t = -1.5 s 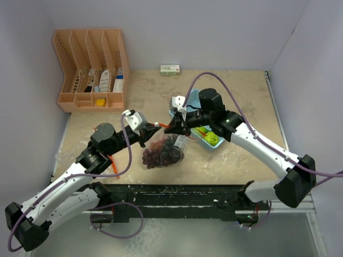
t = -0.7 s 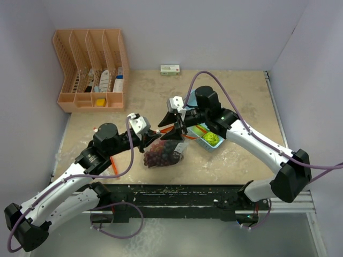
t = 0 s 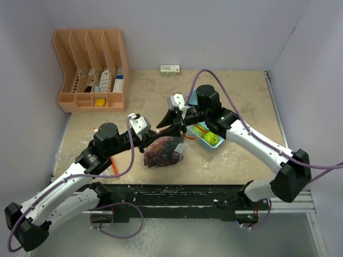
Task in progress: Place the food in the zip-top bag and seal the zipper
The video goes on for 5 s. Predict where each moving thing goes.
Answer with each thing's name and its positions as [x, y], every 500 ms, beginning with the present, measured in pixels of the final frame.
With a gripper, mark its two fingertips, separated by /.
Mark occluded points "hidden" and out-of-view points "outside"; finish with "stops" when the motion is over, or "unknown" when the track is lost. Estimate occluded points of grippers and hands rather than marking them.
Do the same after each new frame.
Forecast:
zip-top bag of grapes: [165, 149] [163, 149] [161, 149] [144, 139] [127, 128] [128, 118] [124, 121] [122, 121] stops
robot's left gripper: [162, 134]/[162, 134] [162, 134]/[162, 134] [154, 132]/[154, 132] [123, 117]/[123, 117] [109, 111]/[109, 111] [112, 97]/[124, 97] [89, 124]/[108, 114] [86, 149]/[97, 136] [96, 152]/[108, 140] [102, 156]/[112, 148] [102, 158]/[113, 149]
robot's right gripper: [158, 135]/[156, 128] [157, 132]/[156, 131] [160, 129]/[160, 128] [170, 124]/[170, 122] [171, 125]/[174, 113] [170, 115]/[177, 103] [168, 115]/[175, 104] [167, 116]/[174, 104] [167, 117]/[173, 105] stops

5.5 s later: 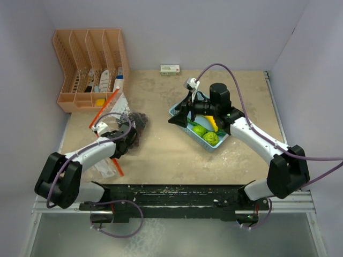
clear zip-top bag with orange zipper: [90, 160] [115, 158] [142, 156] [155, 157] [157, 157] [158, 156] [162, 151] [160, 139] [159, 139] [159, 141] [158, 143]
robot's left gripper: [110, 151]/[110, 151] [114, 130]/[114, 130] [137, 126]/[137, 126] [145, 127]/[145, 127] [132, 130]/[134, 129] [128, 135]/[131, 134] [126, 134]/[131, 133] [126, 127]/[137, 124] [136, 121]/[145, 120] [131, 122]/[140, 128] [140, 125]/[148, 132]
robot's right gripper: [169, 120]/[174, 109] [168, 120]/[174, 108] [156, 132]/[159, 124] [155, 130]/[161, 122] [159, 145]/[171, 137] [165, 154]/[177, 148] [170, 141]/[170, 141] [172, 125]/[172, 125] [171, 128]/[171, 128] [170, 130]/[170, 130] [168, 132]/[168, 132]

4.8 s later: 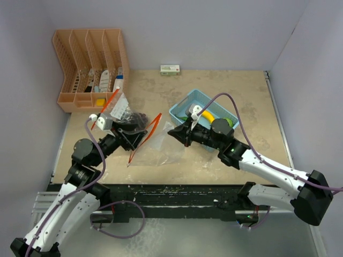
clear zip-top bag with orange zipper: [158, 143] [158, 142] [159, 138] [146, 125] [146, 121] [148, 121] [145, 119] [143, 119] [148, 117] [148, 115] [149, 114]
robot's left gripper: [138, 124]/[146, 130] [145, 128]/[150, 134] [152, 136]/[152, 136] [134, 125]/[134, 125] [135, 124]/[135, 124] [140, 121]/[140, 121] [130, 121]/[130, 121] [124, 116]/[124, 116] [133, 115]/[133, 115] [134, 112]/[134, 112] [134, 112]/[134, 112]
robot's right gripper: [168, 131]/[168, 131] [167, 129]/[167, 129] [166, 121]/[167, 121] [165, 110]/[176, 102] [142, 113]/[154, 107] [137, 114]/[148, 110] [162, 112]/[162, 112] [164, 118]/[177, 112] [185, 101]/[204, 97] [199, 117]/[214, 115] [205, 122]/[216, 120]

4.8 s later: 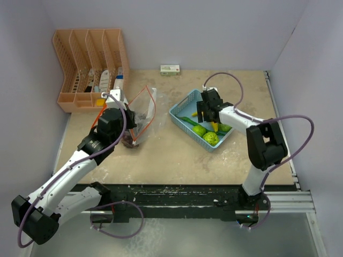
clear zip-top bag with orange zipper: [148, 114] [149, 114] [149, 114] [152, 112] [153, 111] [154, 111] [153, 114] [152, 116] [150, 116] [152, 117] [157, 120]
yellow banana: [208, 118] [203, 107] [198, 95] [174, 99] [159, 101] [152, 102] [154, 103] [155, 104] [155, 104] [164, 103] [181, 99]
robot's left gripper: [134, 112]/[134, 112] [134, 112]/[134, 112] [135, 114]/[135, 114] [142, 112]/[142, 112] [144, 109]/[144, 109] [148, 110]/[148, 110] [151, 114]/[151, 114] [153, 115]/[153, 115] [151, 114]/[151, 114] [153, 115]/[153, 115] [153, 119]/[153, 119]
robot's right gripper: [203, 119]/[217, 117] [208, 120]/[212, 120] [199, 102]/[204, 101] [163, 112]/[164, 111] [148, 111]/[149, 112] [155, 104]/[159, 105] [151, 108]/[155, 109] [151, 112]/[154, 111] [150, 112]/[154, 112] [164, 116]/[168, 116] [179, 111]/[184, 111]

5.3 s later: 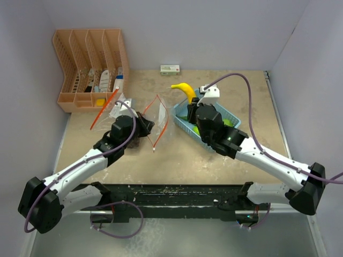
clear zip-top bag with orange zipper: [160, 121] [161, 121] [162, 121] [163, 121] [163, 122] [163, 122] [163, 123] [165, 123] stops
yellow banana: [189, 97] [170, 105] [155, 114] [161, 118] [165, 122] [164, 121] [167, 123] [170, 127] [172, 129] [179, 135] [184, 160]
robot's left gripper: [154, 123]/[154, 123] [156, 119]/[156, 119] [158, 121]/[158, 121] [159, 121]/[159, 121] [162, 123]/[162, 123] [161, 125]/[161, 125] [160, 124]/[160, 124] [168, 121]/[168, 121] [164, 122]/[164, 122] stops
robot's right gripper: [189, 105]/[195, 105] [158, 113]/[162, 111] [154, 120]/[157, 119] [155, 114]/[165, 113] [154, 115]/[167, 112] [158, 114]/[163, 113] [163, 119]/[172, 117] [169, 114]/[187, 109] [154, 117]/[169, 109] [185, 120]/[193, 118] [173, 131]/[183, 125]

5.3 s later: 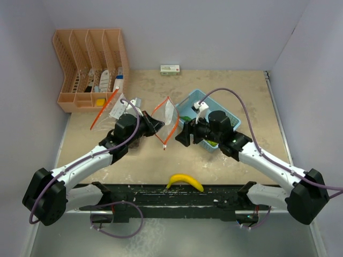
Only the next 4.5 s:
yellow banana: [185, 180] [185, 180] [185, 180] [184, 178] [183, 153] [172, 126] [164, 117] [161, 120] [164, 116] [166, 120]
robot's right gripper: [175, 138]/[186, 131] [178, 176]/[190, 167] [184, 187]/[198, 179] [186, 181]/[191, 178] [186, 159]/[191, 157] [176, 122]/[180, 121] [157, 123]/[159, 123] [163, 124]/[166, 124] [166, 116]/[172, 116] [162, 124]/[177, 121]

